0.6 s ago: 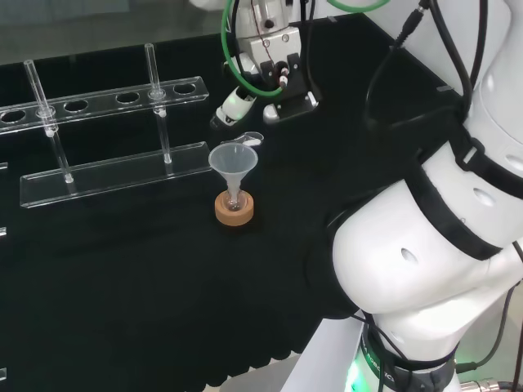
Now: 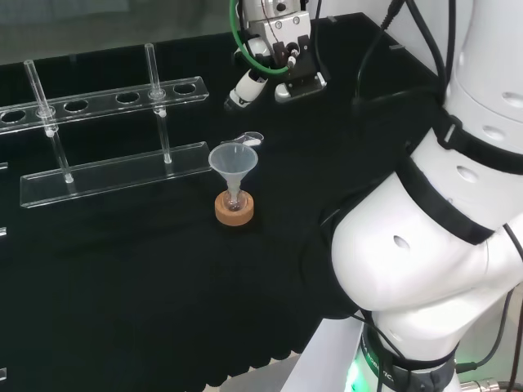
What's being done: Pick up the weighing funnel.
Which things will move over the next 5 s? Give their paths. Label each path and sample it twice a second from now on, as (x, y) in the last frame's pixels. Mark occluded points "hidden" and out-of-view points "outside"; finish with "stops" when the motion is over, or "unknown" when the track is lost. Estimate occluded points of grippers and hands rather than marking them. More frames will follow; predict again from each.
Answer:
robot's hand: (235, 80) (262, 85) (256, 105) (252, 117) (254, 127) (255, 130) (251, 133) (251, 135) (249, 137) (249, 139) (251, 141)

